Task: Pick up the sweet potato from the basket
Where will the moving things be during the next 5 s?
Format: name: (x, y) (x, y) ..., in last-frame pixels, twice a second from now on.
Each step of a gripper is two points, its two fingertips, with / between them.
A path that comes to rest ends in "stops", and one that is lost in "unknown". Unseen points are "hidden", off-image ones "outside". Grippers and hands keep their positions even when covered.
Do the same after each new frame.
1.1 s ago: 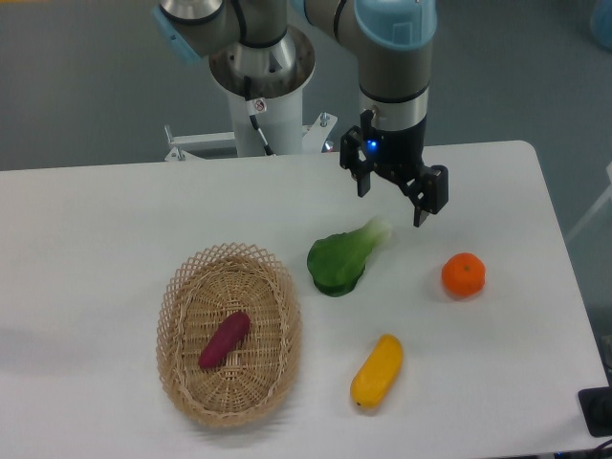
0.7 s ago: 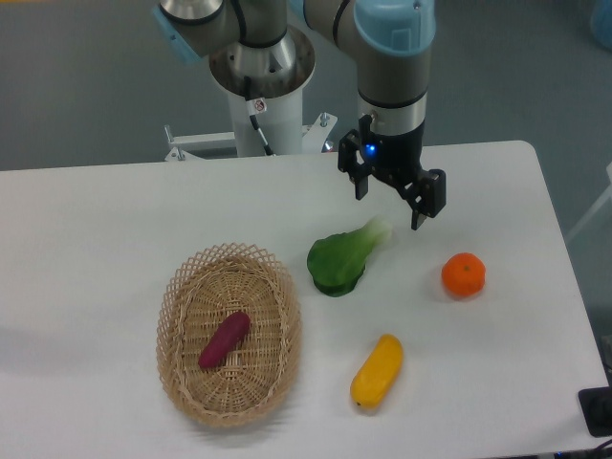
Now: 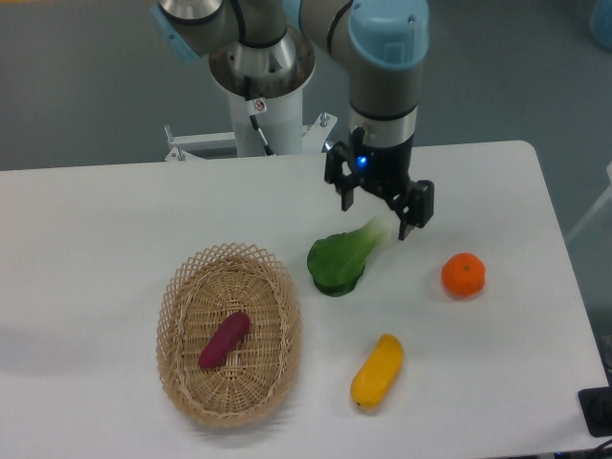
purple sweet potato: (224, 339) (224, 339) (224, 339) (224, 339) (224, 339) (224, 339) (224, 339) (224, 339) (228, 340) (299, 328) (379, 302)
gripper: (408, 232)/(355, 206) (335, 267)/(283, 242) (265, 328)/(217, 304) (252, 340)/(207, 314) (247, 343)/(204, 317) (251, 344)/(210, 319) (249, 343)/(212, 321) (241, 340)/(221, 328) (239, 337)/(221, 327) (310, 330)/(289, 319) (413, 293)/(390, 281)

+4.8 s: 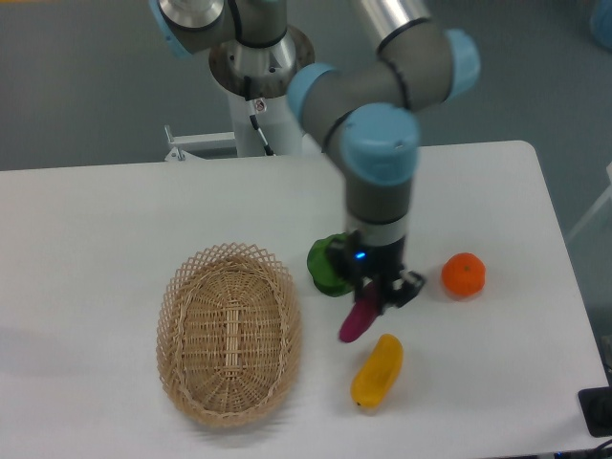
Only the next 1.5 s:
purple sweet potato: (363, 315) (409, 276) stops
gripper: (385, 310)/(362, 299) (431, 274)/(408, 262) stops

